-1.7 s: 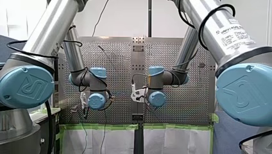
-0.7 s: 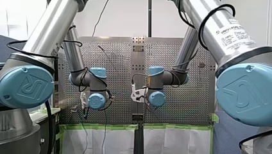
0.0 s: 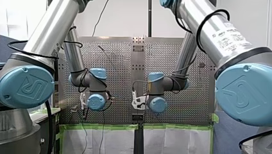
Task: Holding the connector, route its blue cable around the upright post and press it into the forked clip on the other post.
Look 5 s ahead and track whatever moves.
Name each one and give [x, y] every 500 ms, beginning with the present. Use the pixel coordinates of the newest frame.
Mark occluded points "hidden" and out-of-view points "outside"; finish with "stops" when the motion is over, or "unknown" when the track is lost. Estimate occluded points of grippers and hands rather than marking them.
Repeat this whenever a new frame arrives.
blue cable with connector: [104, 127] [104, 128] [104, 128] [104, 124] [104, 119] [103, 111] [99, 104] [94, 98] [90, 92] [88, 94] [87, 97]
robot's left gripper: [107, 95] [107, 95] [107, 95] [107, 94] [107, 82] [105, 69] [98, 61] [88, 45] [87, 34] [87, 34] [82, 41]
robot's right gripper: [147, 98] [147, 99] [147, 99] [148, 99] [149, 83] [145, 64] [140, 50] [134, 46] [132, 39] [131, 39] [132, 44]

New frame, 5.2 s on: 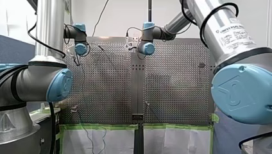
blue cable with connector: [86, 98] [89, 99] [92, 101] [94, 103] [97, 103] [99, 104] [101, 104] [103, 100] [106, 95] [108, 93] [110, 92]
robot's left gripper: [83, 44] [89, 50] [92, 55] [94, 57] [95, 58] [96, 60] stops
robot's right gripper: [133, 46] [137, 48] [139, 50] [140, 58] [140, 63] [142, 69] [148, 75] [157, 80] [162, 94] [166, 111] [170, 124]

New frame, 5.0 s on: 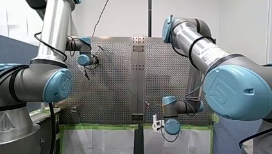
robot's left gripper: [96, 60] [96, 60] [96, 60] [95, 60] [95, 60] [94, 61] [91, 65] [84, 63] [80, 49] [82, 31] [90, 17]
robot's right gripper: [170, 124] [169, 129] [166, 120] [167, 118] [168, 114] [166, 113] [166, 113] [166, 113] [167, 114] stops

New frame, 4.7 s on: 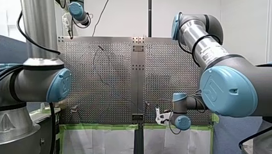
robot's left gripper: [85, 23] [92, 23] [94, 33] [92, 36] [90, 38] [90, 38] [89, 36] [98, 47] [106, 50] [114, 53] [112, 56]

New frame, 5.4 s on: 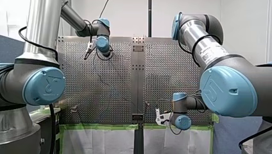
robot's left gripper: [108, 54] [107, 55] [106, 53] [108, 59] [109, 63] [110, 74] [111, 84] [114, 85] [118, 92] [122, 93] [124, 99]

